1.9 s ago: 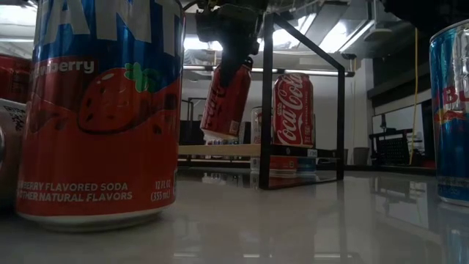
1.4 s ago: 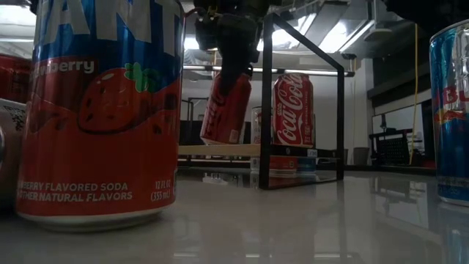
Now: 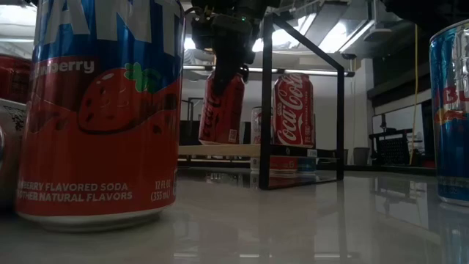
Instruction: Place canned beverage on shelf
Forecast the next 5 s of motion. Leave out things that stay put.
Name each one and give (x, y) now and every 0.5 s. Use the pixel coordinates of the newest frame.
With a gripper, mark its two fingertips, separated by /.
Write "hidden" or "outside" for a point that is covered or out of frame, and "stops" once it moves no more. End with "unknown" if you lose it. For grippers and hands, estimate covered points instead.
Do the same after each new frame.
red Coke Zero can: (222, 109) (220, 109) (219, 109) (219, 109) (219, 109) (220, 109) (231, 108) (241, 107) (243, 106) (258, 105) (260, 105)
robot's left gripper: (146, 71)/(129, 54) (150, 71)/(138, 57) (163, 81)/(168, 74) (168, 112)/(180, 112) (182, 123)/(196, 124) (186, 131)/(199, 131) (199, 122)/(213, 117) (204, 119)/(218, 112) (205, 115)/(219, 107) (217, 128)/(233, 120) (218, 125)/(234, 117)
robot's right gripper: (215, 94)/(219, 105) (215, 95)/(221, 107) (229, 49)/(231, 68) (260, 0)/(254, 20) outside/(270, 14) outside/(272, 18) (291, 18)/(280, 33) (298, 40)/(287, 54) (290, 35)/(280, 50) (283, 30)/(275, 47) (283, 31)/(275, 47)

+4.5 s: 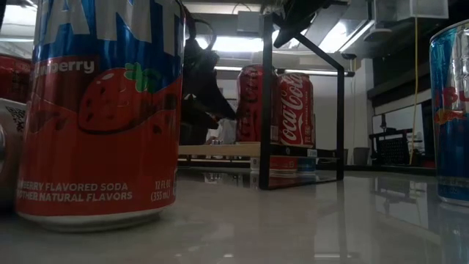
red Coke Zero can: (258, 105) (260, 105) (262, 105) (265, 104) stops
robot's left gripper: (217, 128)/(233, 120) (218, 125)/(234, 117) (222, 121)/(238, 111) (227, 117)/(243, 104) (228, 116)/(244, 103) (207, 91)/(218, 79) (152, 46)/(152, 17) (93, 41)/outside (90, 41)/outside (91, 53)/(36, 5) (55, 47)/outside

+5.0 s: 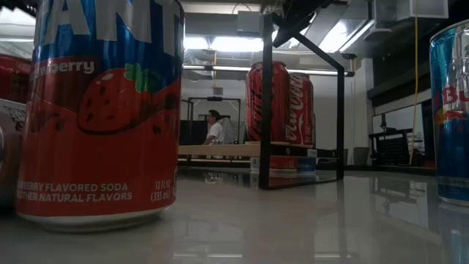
red Coke Zero can: (6, 128) (6, 128) (6, 128) (6, 128) (6, 128) (6, 128) (6, 128) (9, 126) hidden hidden (189, 79)
robot's left gripper: (55, 47)/outside (49, 61)/outside (48, 91)/outside (48, 92)/outside (48, 91)/outside (47, 92)/outside (43, 91)/outside (47, 87)/outside (87, 93)/(33, 85) (132, 85)/(94, 78) (174, 46)/(146, 36)
robot's right gripper: (281, 30)/(274, 46) (269, 20)/(264, 39) stops

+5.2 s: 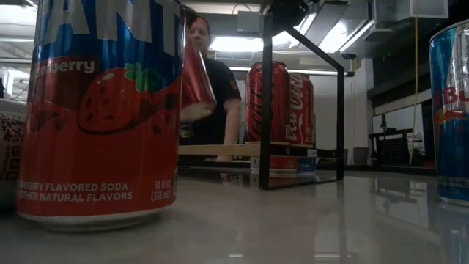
red Coke Zero can: (189, 79) (199, 89) (212, 75) (212, 79) (212, 90) (213, 92) (214, 94) (214, 95) (210, 98) stops
robot's left gripper: (191, 56)/(166, 49) (207, 71)/(183, 66) (219, 54)/(193, 45) (223, 59)/(195, 52) (222, 69)/(193, 63) (223, 69)/(193, 63) (224, 72)/(197, 69) (224, 72)/(197, 69) (226, 72)/(197, 68) (235, 66)/(209, 64) (228, 44)/(201, 36)

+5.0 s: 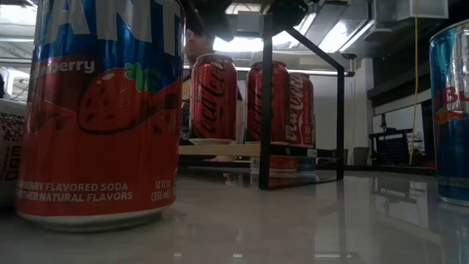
red Coke Zero can: (213, 99) (213, 99) (213, 99) (213, 99) (214, 99) (220, 98) (226, 97) (231, 95) (234, 93) stops
robot's left gripper: (228, 44)/(201, 36) (177, 35)/(150, 10) (178, 72)/(157, 49) (183, 79)/(172, 65) (188, 99)/(185, 96) (202, 96)/(201, 93) (210, 87)/(209, 82) (219, 100)/(220, 96) (219, 100)/(218, 96) (213, 96)/(213, 92) (183, 104)/(174, 95)
robot's right gripper: (267, 17)/(264, 38) (267, 18)/(264, 38) (251, 8)/(251, 31) (228, 29)/(235, 44) (223, 48)/(232, 58) (222, 46)/(229, 59) (222, 44)/(229, 58) (223, 25)/(229, 43) (225, 27)/(231, 44) (231, 17)/(236, 36) (243, 14)/(247, 32)

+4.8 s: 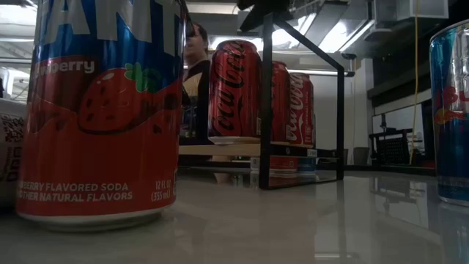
robot's left gripper: (187, 106)/(181, 99) (190, 97)/(182, 85) (210, 93)/(211, 82) (213, 94)/(215, 86) (212, 95)/(214, 87) (199, 62)/(196, 52) (189, 23)/(188, 13) (170, 38)/(170, 30) stops
robot's right gripper: (238, 8)/(241, 30) (249, 23)/(253, 37) (250, 23)/(253, 38) (250, 23)/(253, 38) (250, 24)/(253, 39) (255, 29)/(258, 41) (291, 54)/(292, 59) (298, 73)/(297, 80) (301, 103)/(296, 106) (303, 114)/(298, 116) (301, 118)/(300, 119)

